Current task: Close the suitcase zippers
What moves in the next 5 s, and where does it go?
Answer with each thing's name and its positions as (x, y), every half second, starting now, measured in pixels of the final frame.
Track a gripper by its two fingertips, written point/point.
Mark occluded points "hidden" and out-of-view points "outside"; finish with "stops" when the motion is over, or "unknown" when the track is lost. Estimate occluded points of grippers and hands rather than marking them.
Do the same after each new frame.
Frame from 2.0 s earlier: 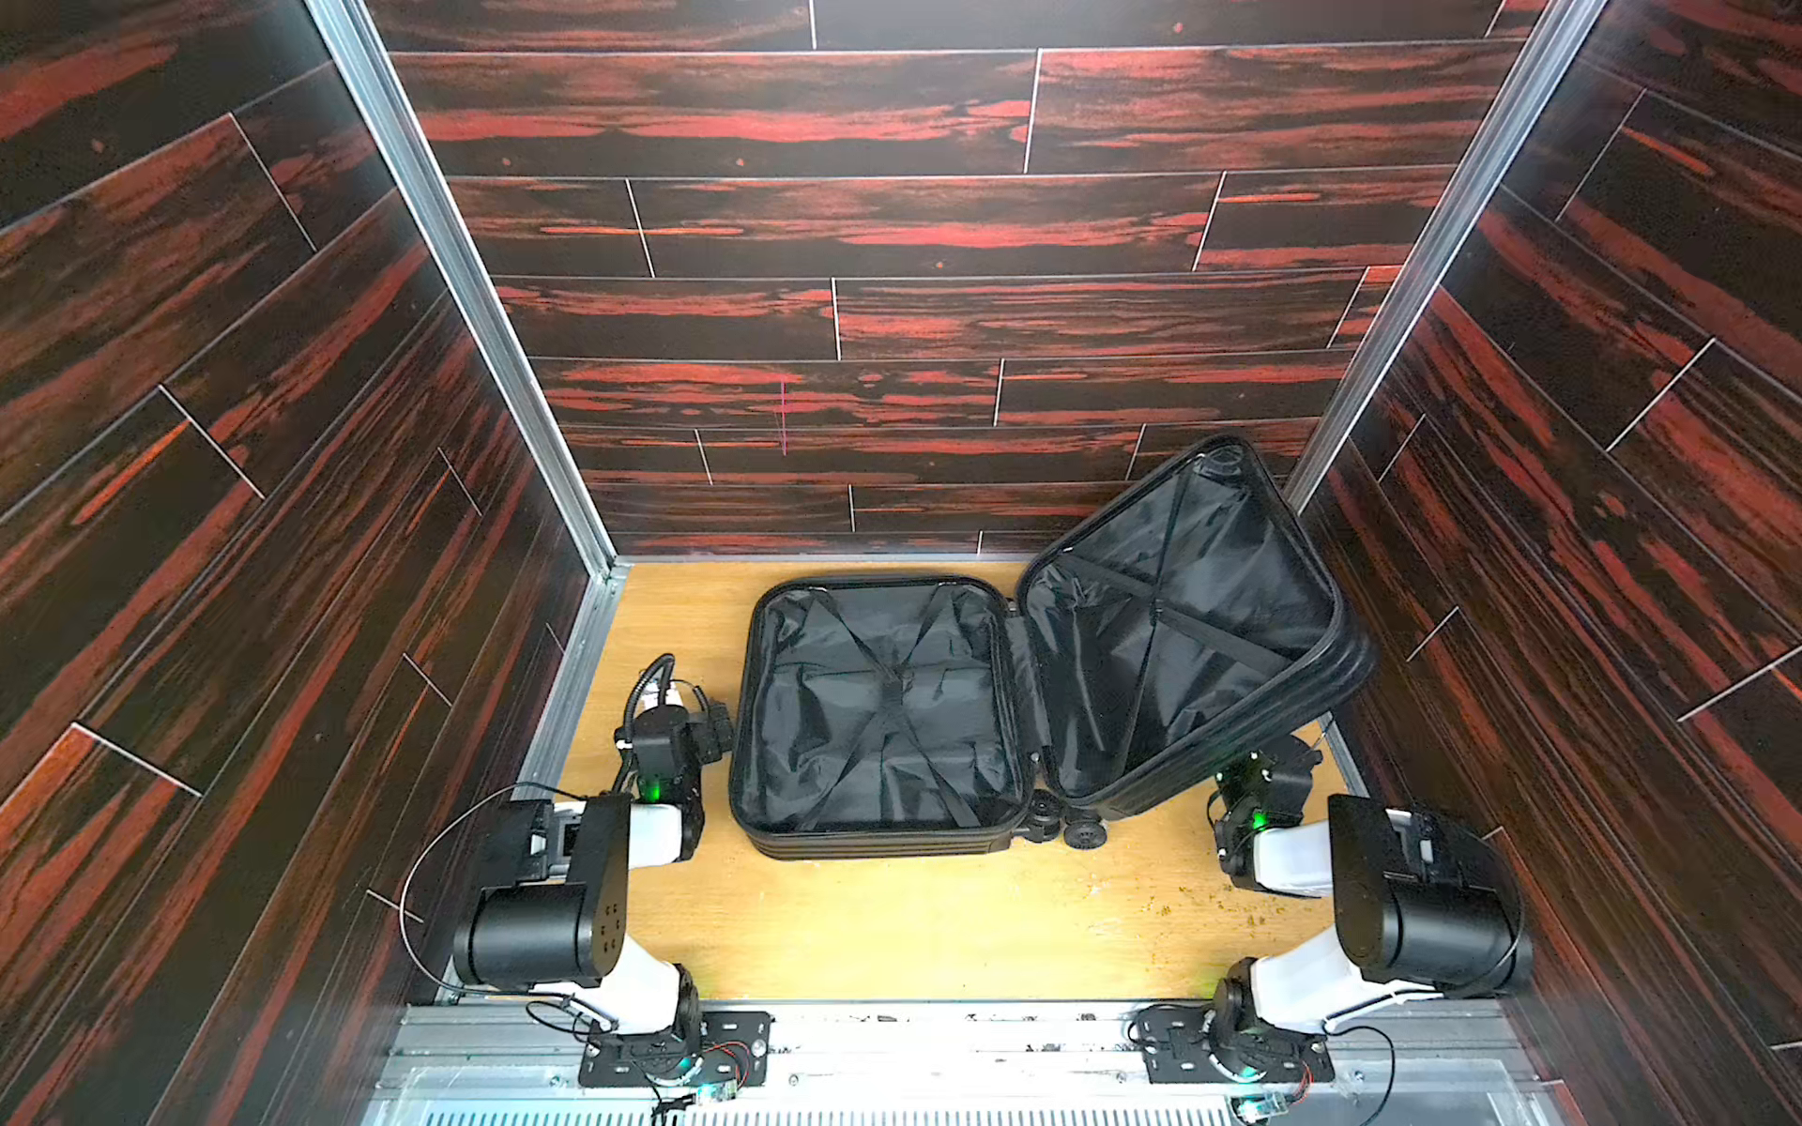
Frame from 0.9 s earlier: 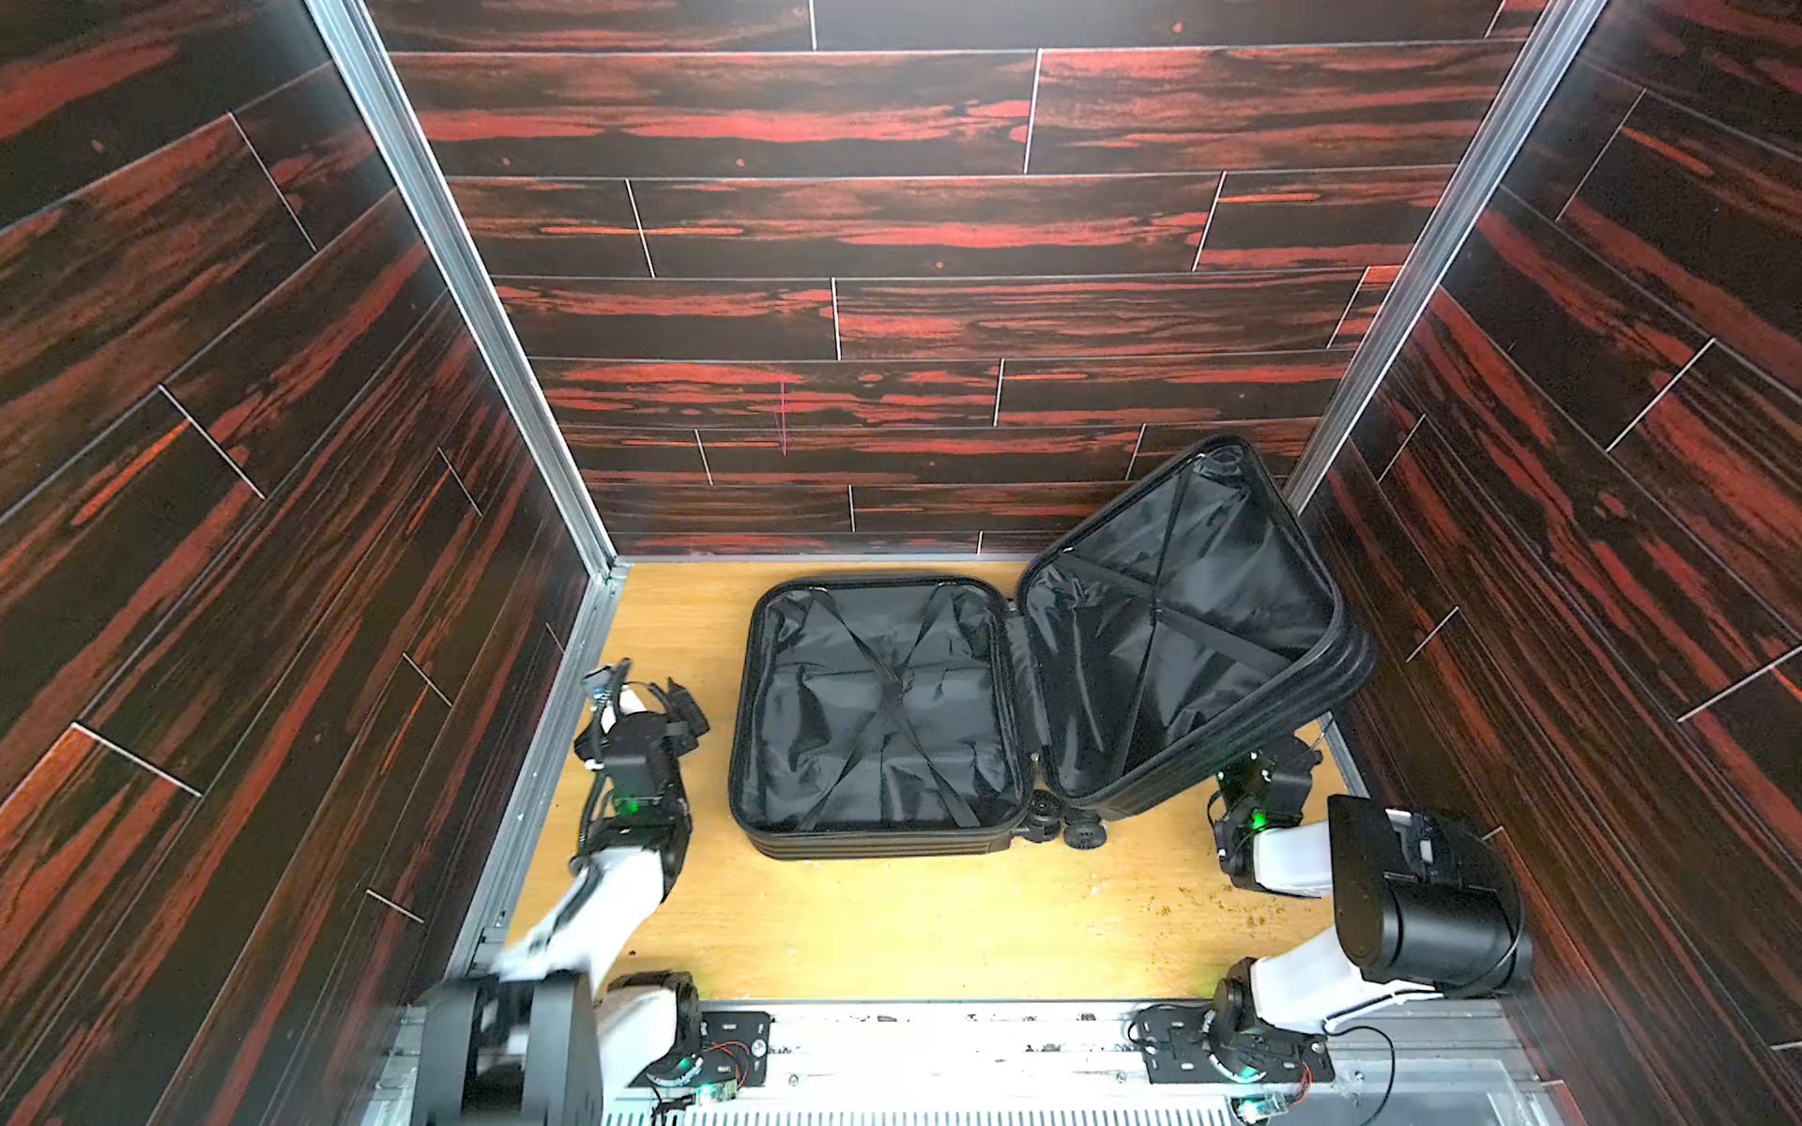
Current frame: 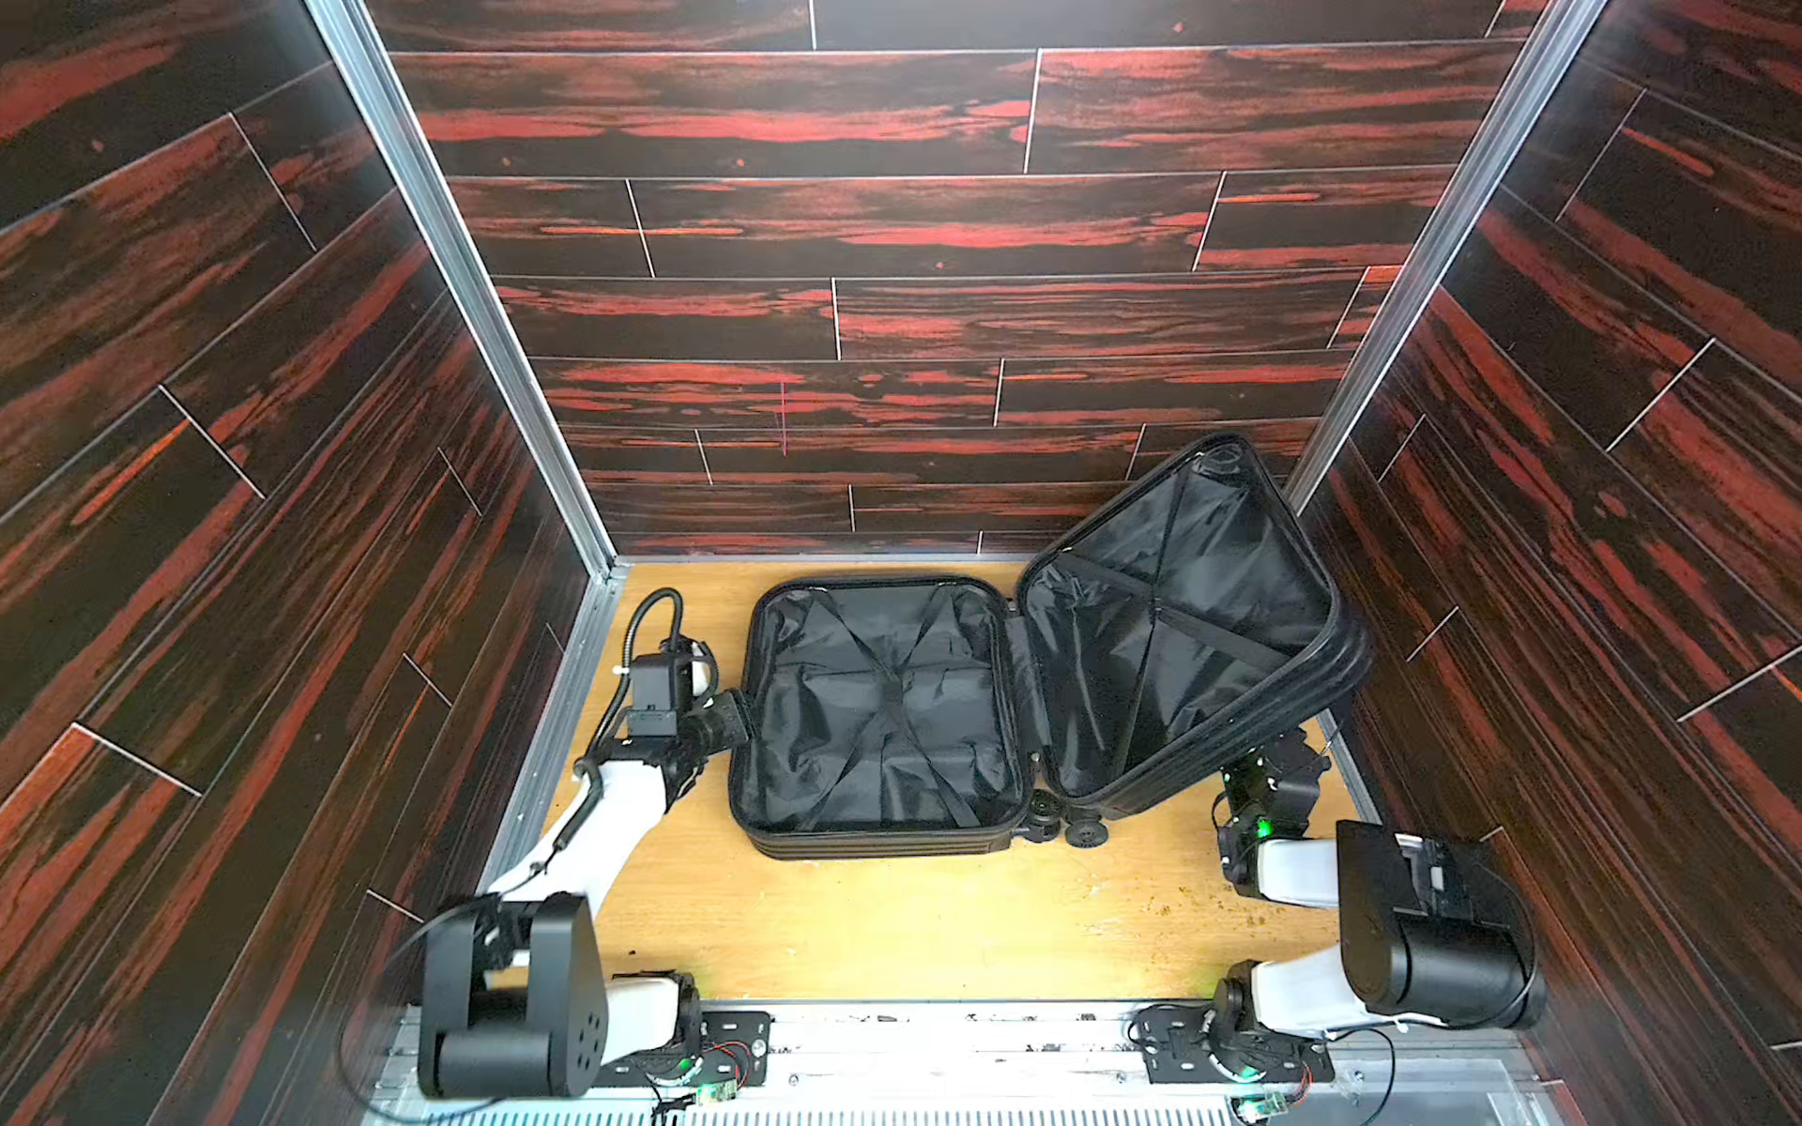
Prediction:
black hard-shell suitcase: (1042, 670) (1036, 670) (951, 682) (862, 691) (848, 685) (855, 682) (856, 686) (841, 665) (814, 701) (805, 704) (771, 712)
robot's left gripper: (718, 716)/(752, 704) (734, 703)/(735, 703) (649, 653)/(651, 652) (586, 596)/(589, 596) (595, 570)/(598, 570) (619, 547)/(622, 547) (703, 489)/(706, 489) (842, 498)/(843, 498) (942, 538)/(969, 550) (949, 617)/(980, 629) (910, 648)/(948, 660)
robot's right gripper: (1191, 687)/(1259, 702) (1209, 686)/(1277, 708) (1256, 687)/(1328, 722) (1256, 629)/(1329, 655) (1138, 646)/(1175, 650) (1113, 677)/(1120, 679) (1077, 686)/(1079, 687) (1004, 700)/(1006, 701) (962, 692)/(971, 697) (953, 736)/(963, 739) (945, 758)/(957, 760)

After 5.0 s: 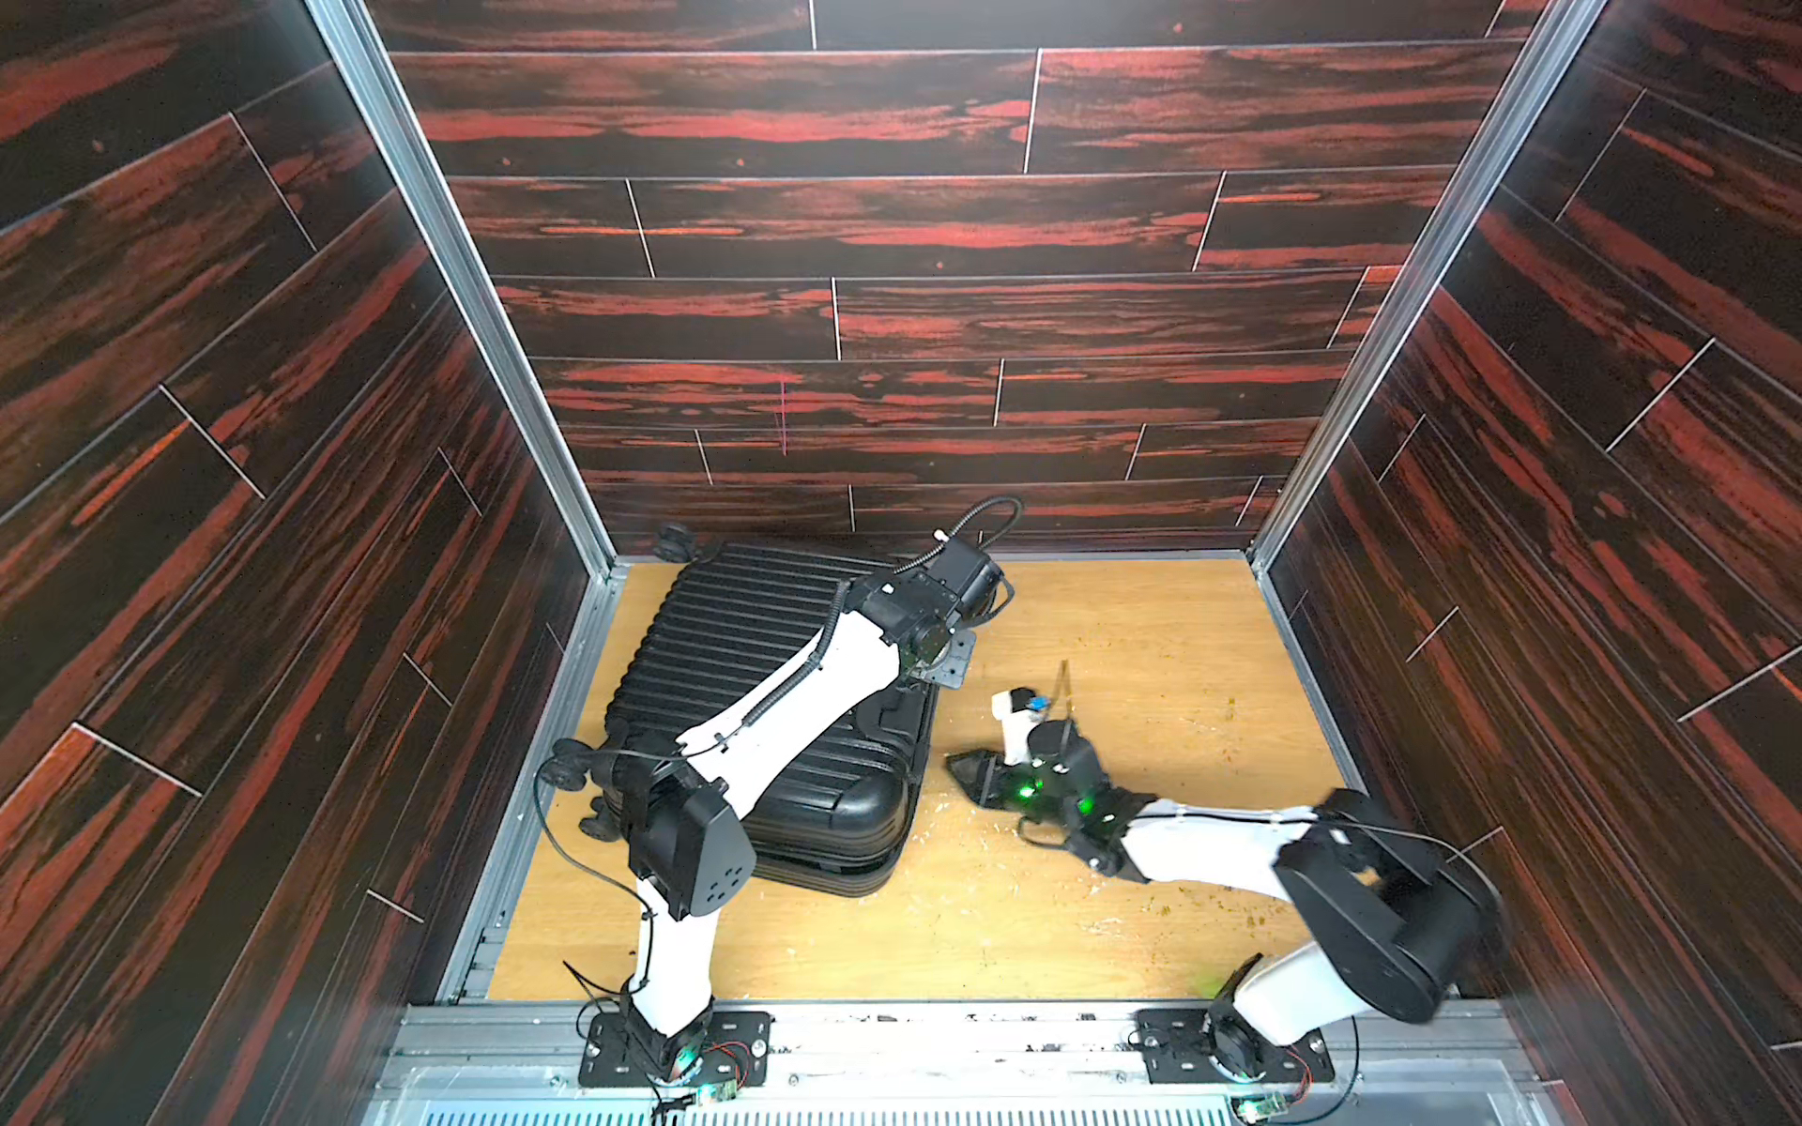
black hard-shell suitcase: (771, 712) (774, 707) (864, 675) (954, 658) (953, 656) (919, 644) (912, 642) (919, 649) (900, 637) (875, 651) (863, 658)
robot's left gripper: (910, 648)/(948, 660) (913, 682)/(930, 687) (949, 704)/(962, 718) (960, 738)/(957, 757) (949, 683)/(965, 722) (780, 646)/(824, 621) (814, 703)/(848, 662) (815, 696)/(830, 679) (764, 645)/(782, 636) (739, 625)/(758, 623) (730, 623)/(748, 621)
robot's right gripper: (945, 758)/(957, 760) (1055, 726)/(1070, 731) (1132, 719)/(1148, 726) (1121, 724)/(1139, 731) (1074, 732)/(1093, 735) (1013, 733)/(1033, 733) (1040, 708)/(1065, 708) (1111, 669)/(1138, 671) (1150, 679)/(1178, 684) (1113, 720)/(1137, 723) (1038, 777)/(1050, 770)

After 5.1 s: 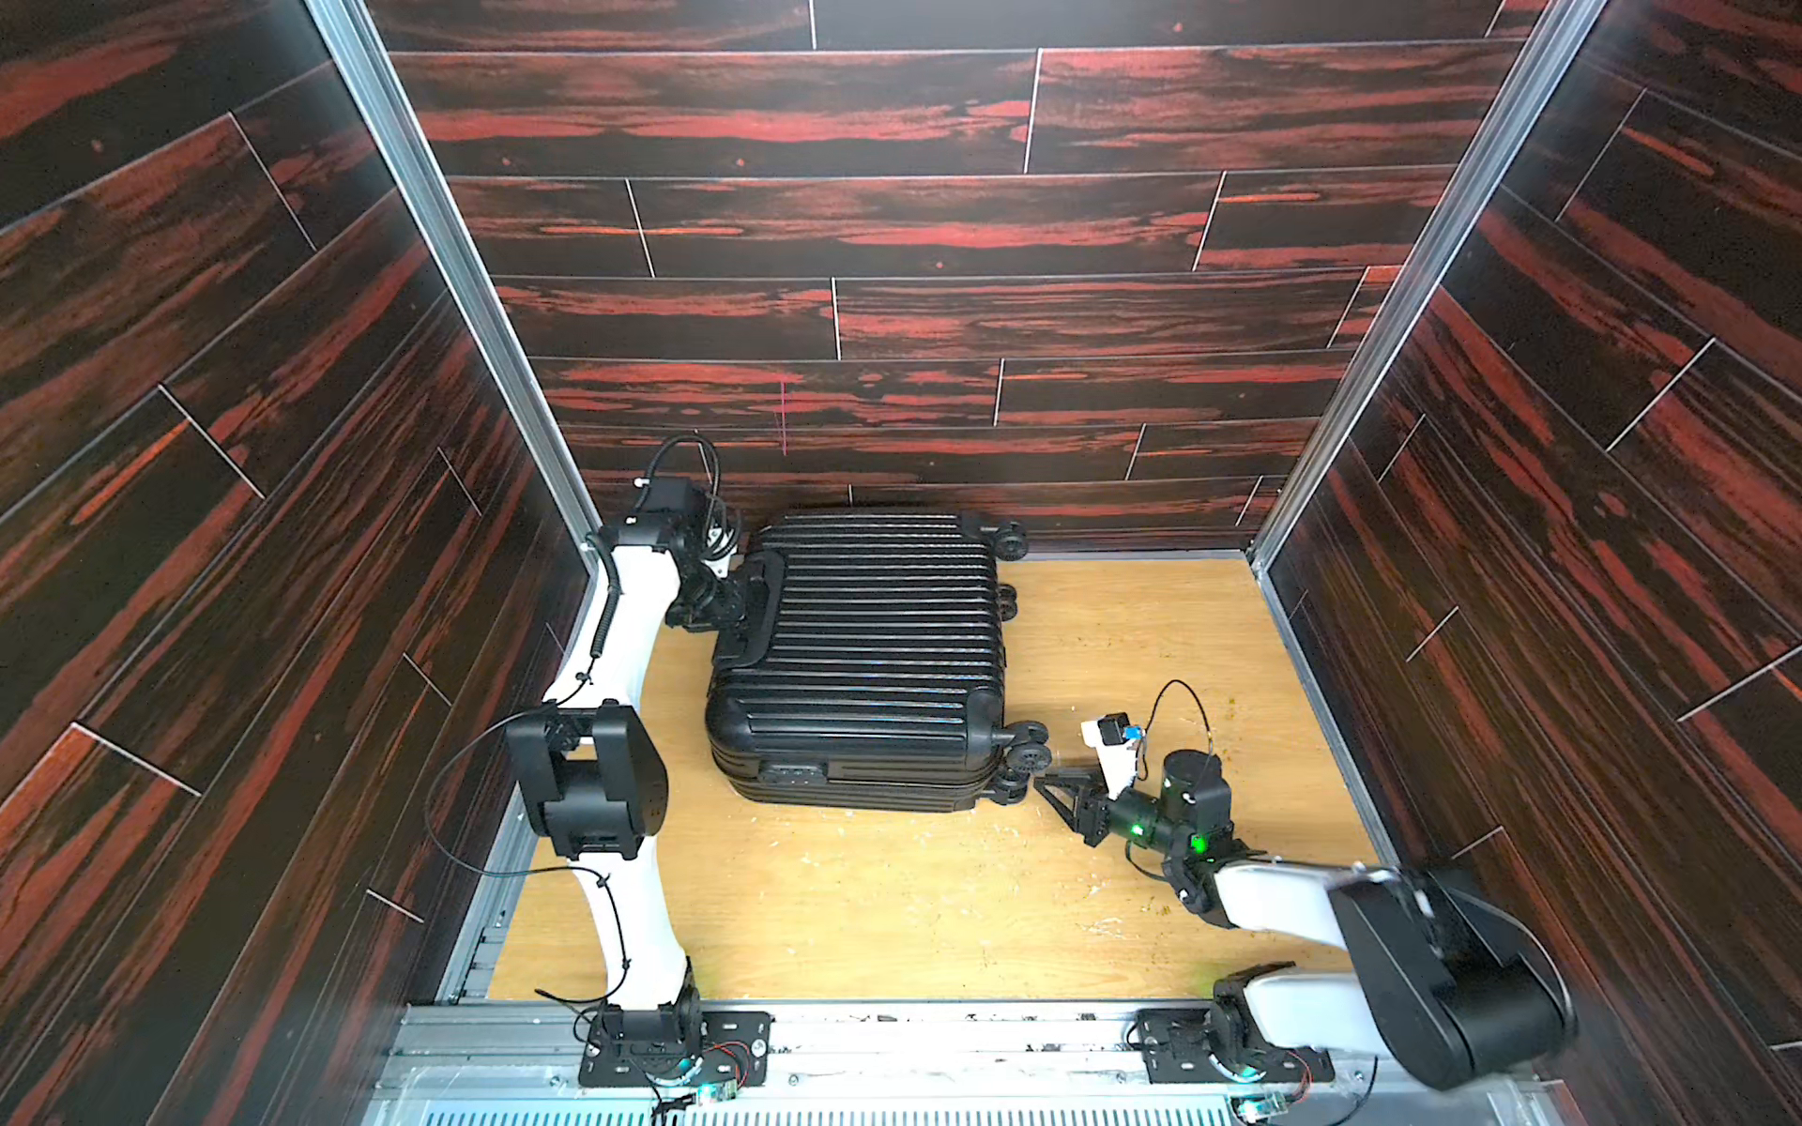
black hard-shell suitcase: (862, 659) (862, 659) (862, 659) (862, 659) (862, 659) (862, 659) (862, 659) (862, 659) (875, 651) (893, 642) (896, 639)
robot's left gripper: (728, 622)/(746, 621) (728, 622)/(746, 621) (728, 622)/(746, 621) (726, 622)/(744, 621) (726, 623)/(744, 621) (701, 587)/(765, 589) (895, 677)/(927, 749) (924, 683)/(942, 756) (934, 677)/(961, 738) (946, 670)/(981, 724) (952, 665)/(989, 715)
robot's right gripper: (1033, 777)/(1044, 769) (1017, 762)/(1026, 752) (1001, 761)/(1008, 751) (992, 760)/(998, 751) (991, 752)/(994, 747) (994, 756)/(994, 756) (997, 764)/(997, 764) (998, 773)/(998, 773) (1009, 784)/(1009, 784) stops

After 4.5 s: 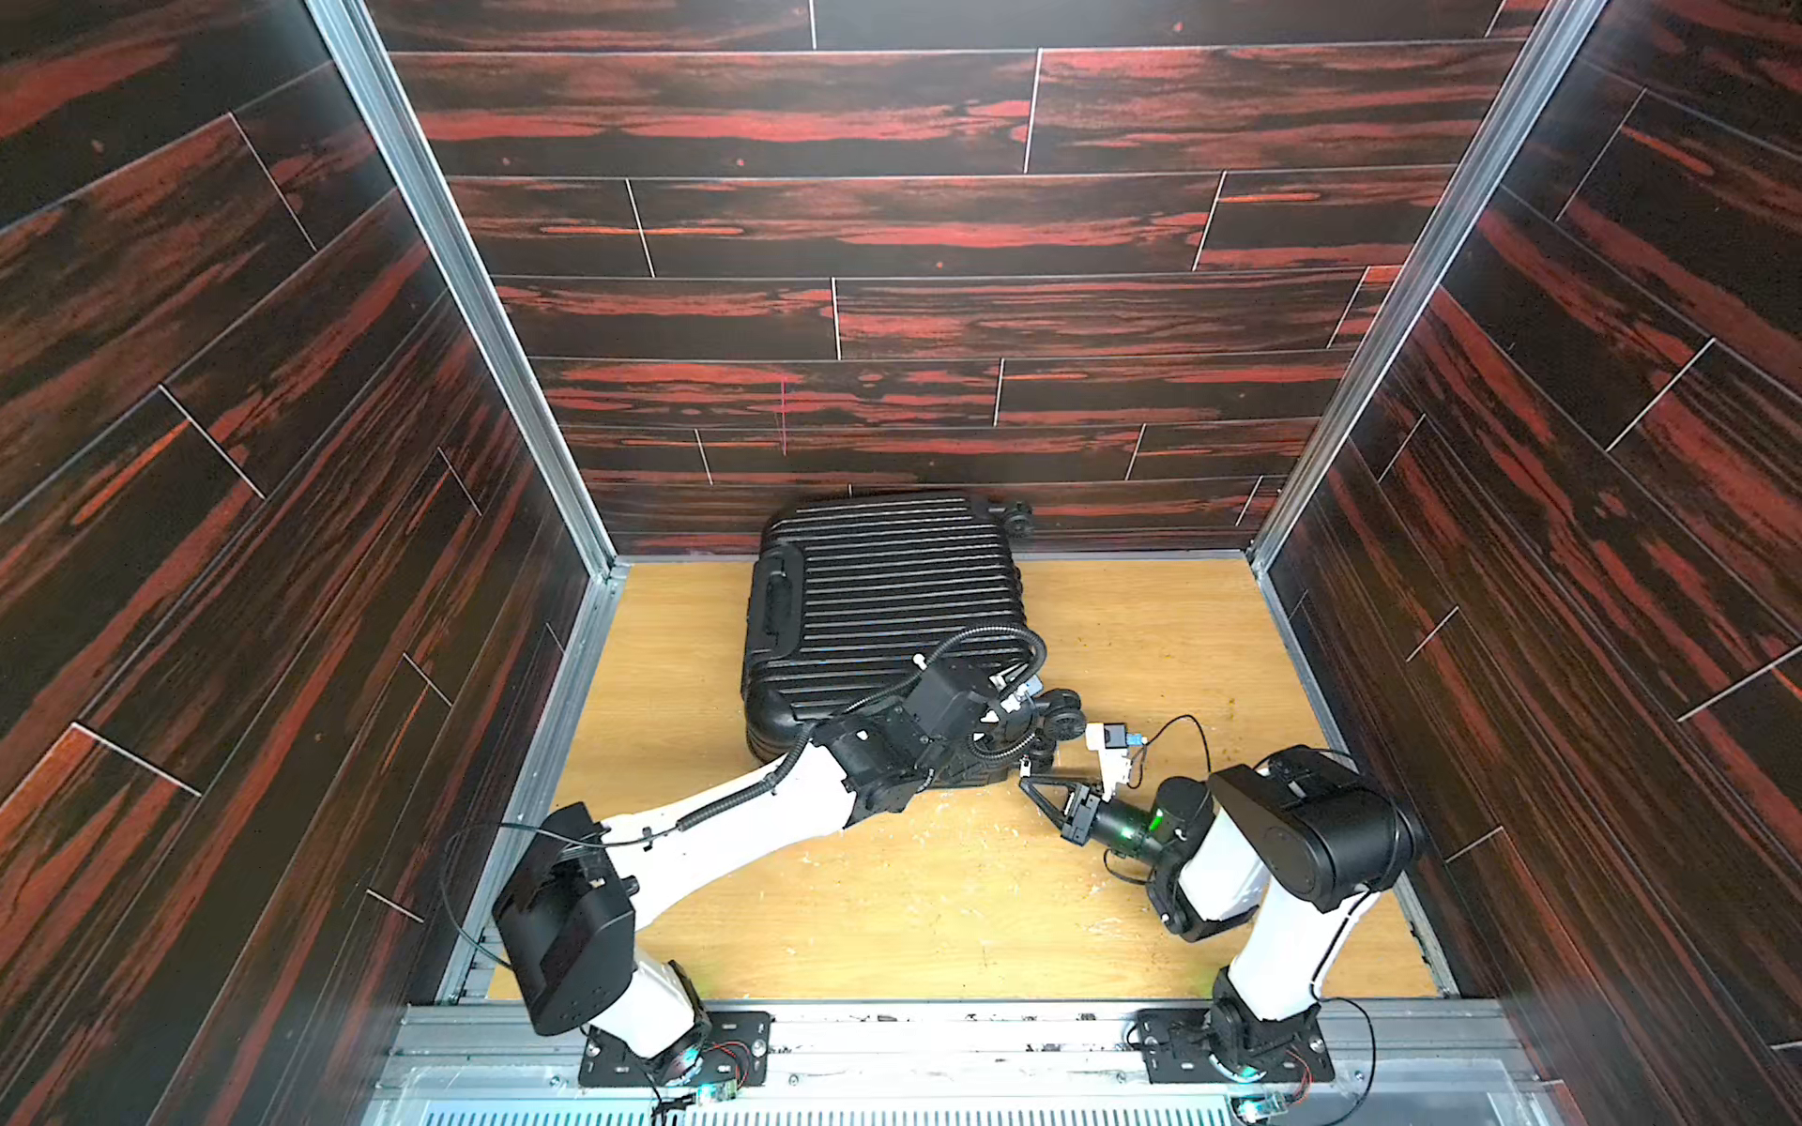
black hard-shell suitcase: (893, 642) (896, 639) (898, 637) (898, 642) (898, 642) (898, 642) (896, 646) (888, 664) (894, 676) stops
robot's left gripper: (946, 670)/(981, 723) (952, 665)/(989, 715) (956, 655)/(1002, 692) (789, 587)/(848, 588) (730, 623)/(776, 611) (766, 622)/(790, 612) (762, 634)/(780, 622) (744, 664)/(762, 649) (752, 694)/(769, 676) (762, 712)/(777, 692) (755, 699)/(802, 652)
robot's right gripper: (1020, 781)/(1020, 781) (1019, 780)/(1019, 780) (1022, 784)/(1022, 784) (1020, 795)/(1020, 795) (1014, 793)/(1014, 793) (1007, 792)/(1007, 792) (1001, 790)/(1001, 790) (983, 804)/(983, 804) (951, 825)/(951, 825) (924, 846)/(924, 846) (924, 843)/(924, 843)

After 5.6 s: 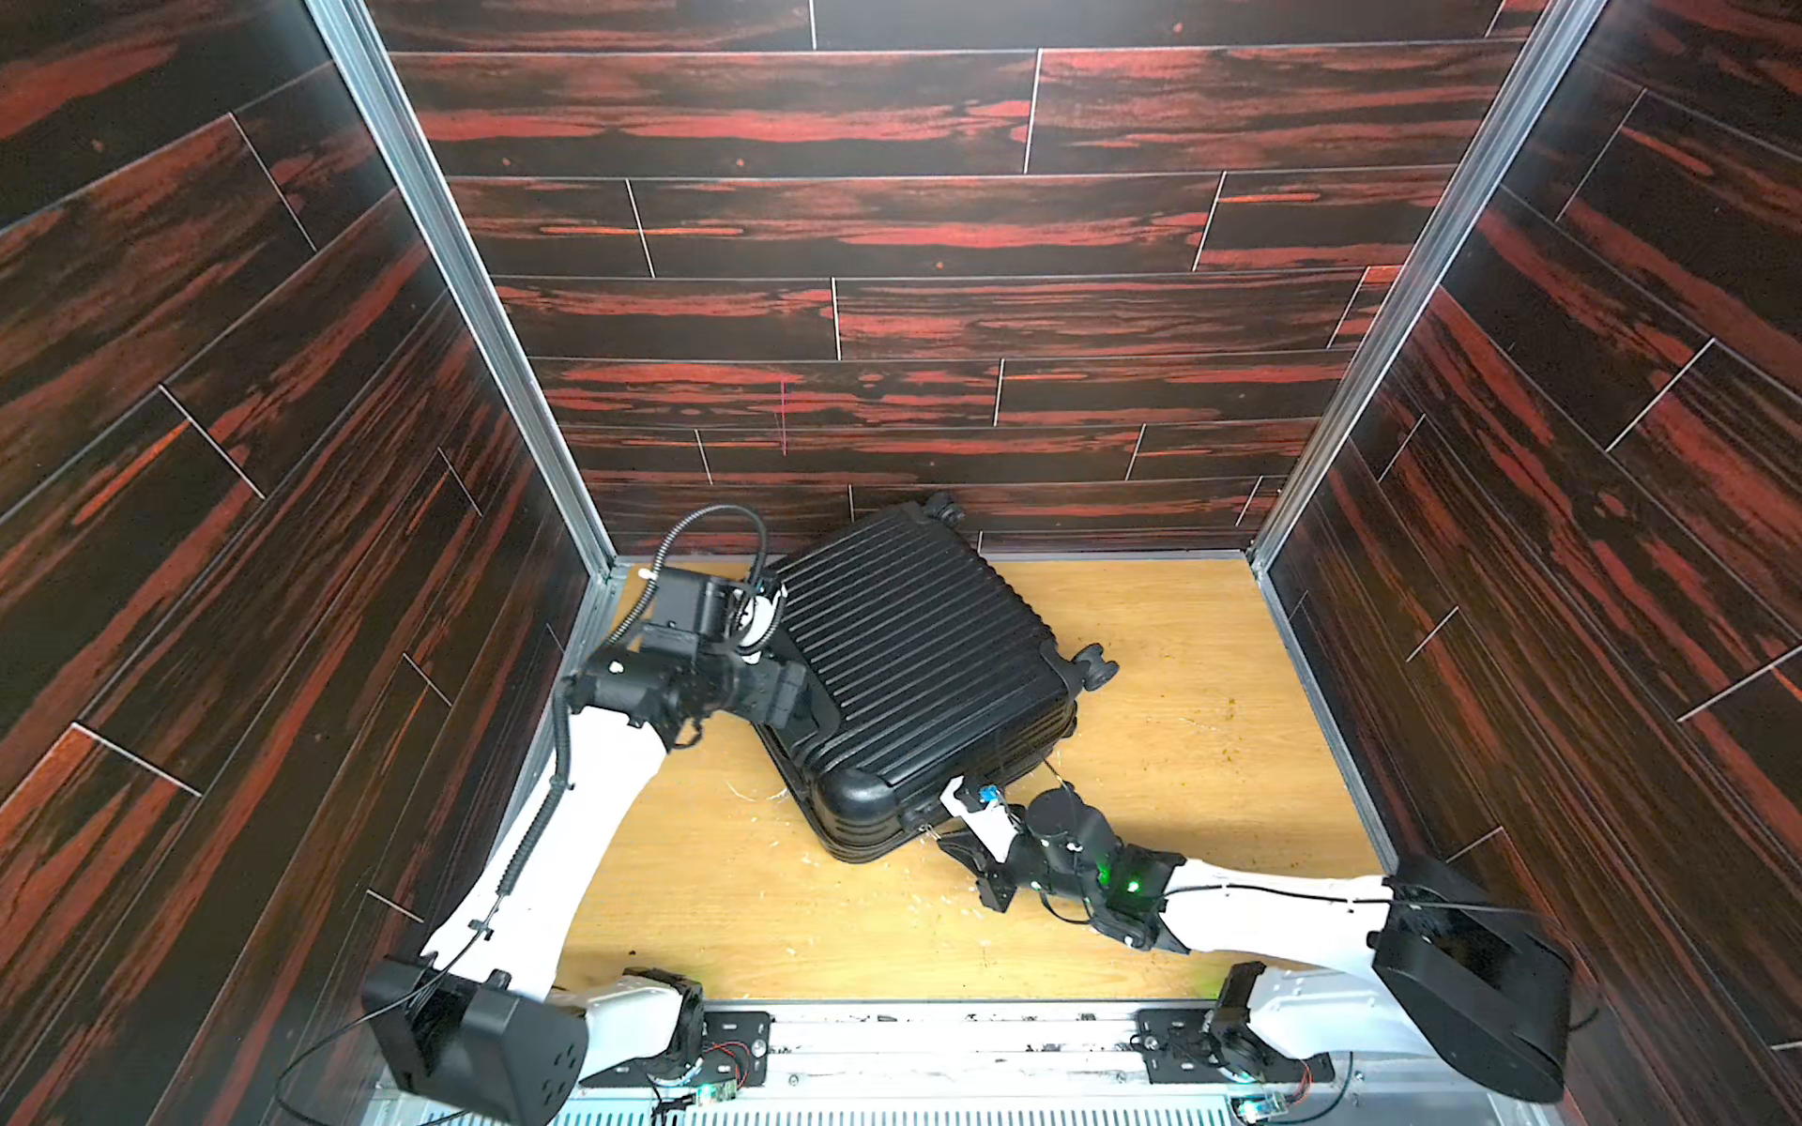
black hard-shell suitcase: (904, 681) (932, 671) (946, 664) (946, 664) (936, 668) (917, 677) (912, 684) (908, 684) (899, 680) (892, 674) (888, 668)
robot's left gripper: (740, 660)/(803, 685) (777, 693)/(808, 755) (830, 664)/(839, 728) (848, 678)/(847, 734) (858, 707)/(852, 745) (879, 764)/(875, 788) (867, 760)/(868, 806) (879, 763)/(878, 787) (875, 743)/(874, 768) (859, 722)/(857, 748) (855, 709)/(855, 736)
robot's right gripper: (940, 837)/(940, 837) (998, 819)/(998, 819) (1010, 812)/(1010, 812) (1010, 812)/(1010, 812) (1025, 804)/(1025, 804) (1053, 786)/(1053, 786) (1052, 778)/(1052, 778) (1054, 778)/(1054, 778) (1045, 786)/(1045, 786) (1027, 802)/(1027, 802) (1012, 820)/(1012, 820)

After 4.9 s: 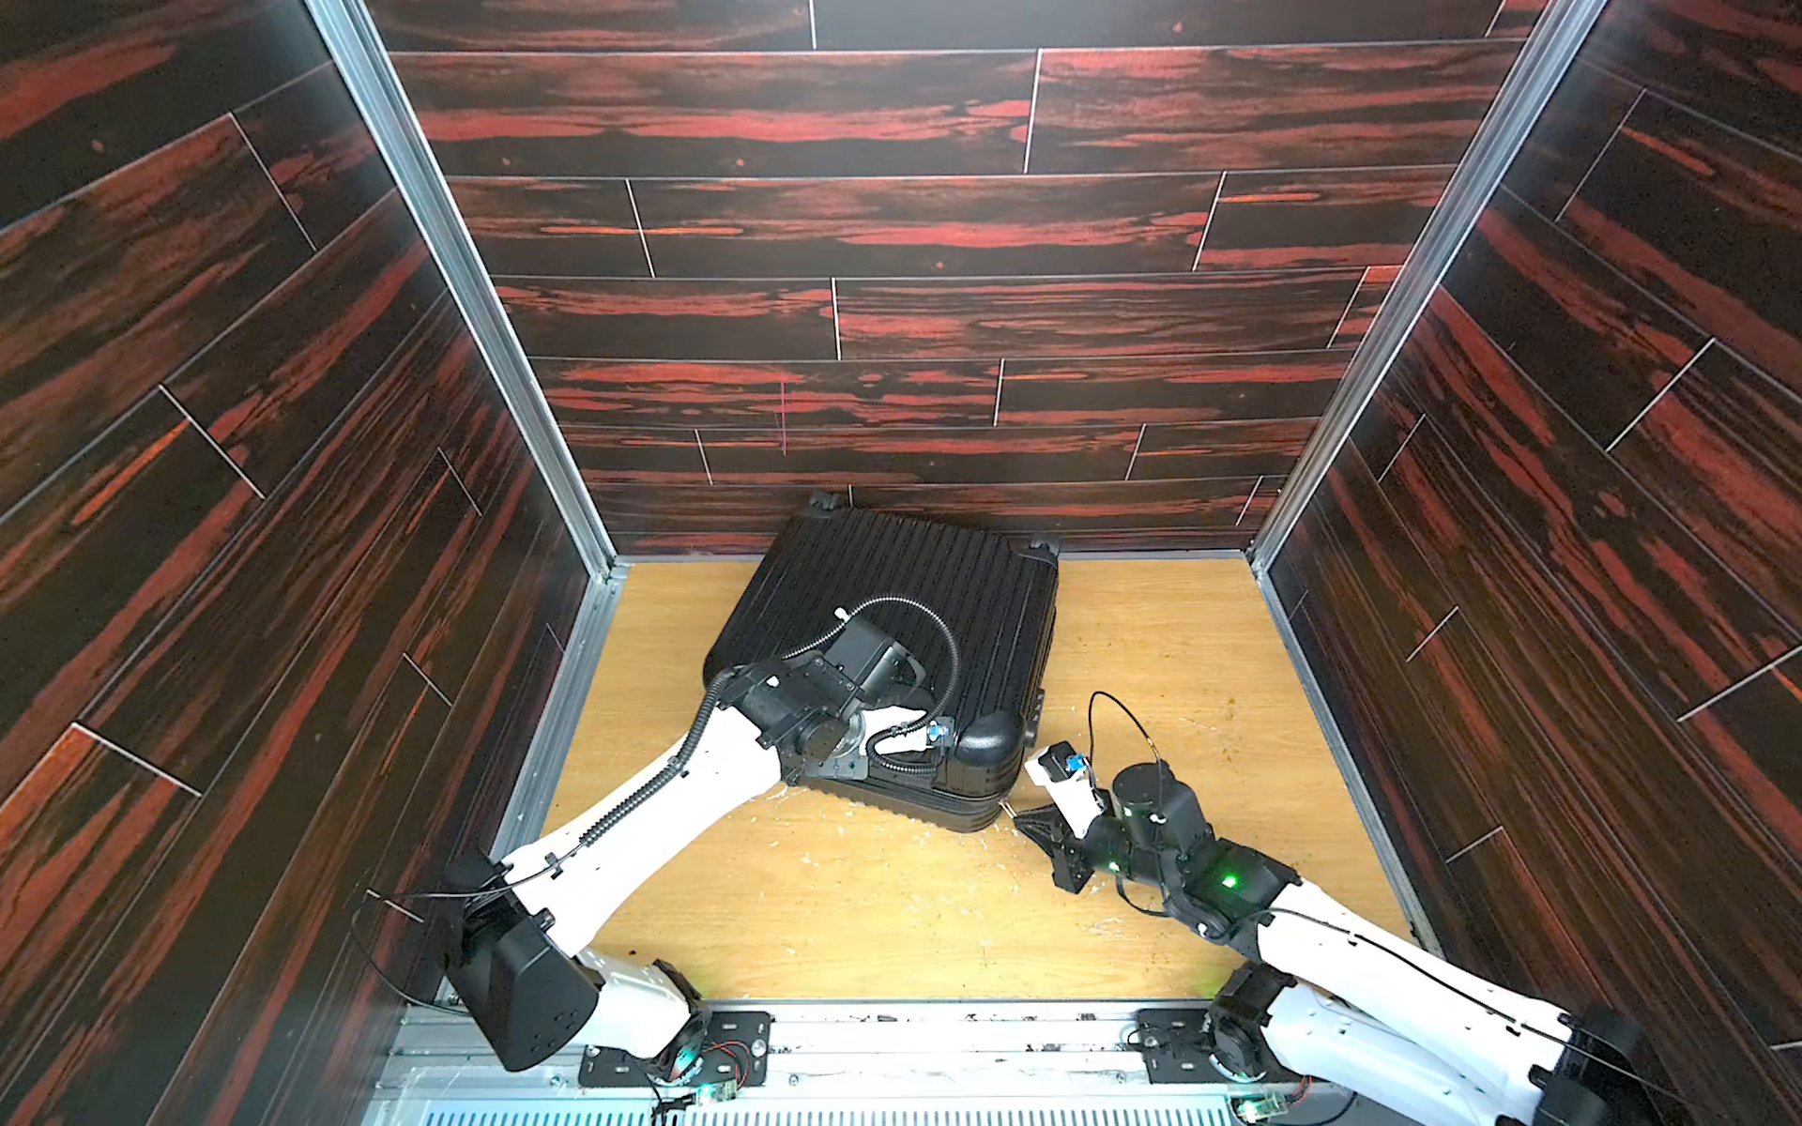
robot's left gripper: (854, 710)/(853, 736) (872, 721)/(875, 748) (892, 745)/(903, 770) (920, 709)/(925, 715) (891, 727)/(912, 762) (891, 739)/(906, 777) (891, 738)/(905, 776) (884, 736)/(899, 773) (883, 734)/(897, 772) (884, 727)/(899, 763) (923, 727)/(934, 753)
robot's right gripper: (1013, 819)/(1013, 819) (1008, 825)/(1008, 825) (1013, 819)/(1013, 819) (998, 813)/(998, 813) (997, 813)/(997, 813) (981, 805)/(987, 800) (974, 799)/(982, 792) (986, 809)/(997, 801) (976, 808)/(986, 801) (996, 839)/(1008, 832) (1004, 811)/(1019, 804)

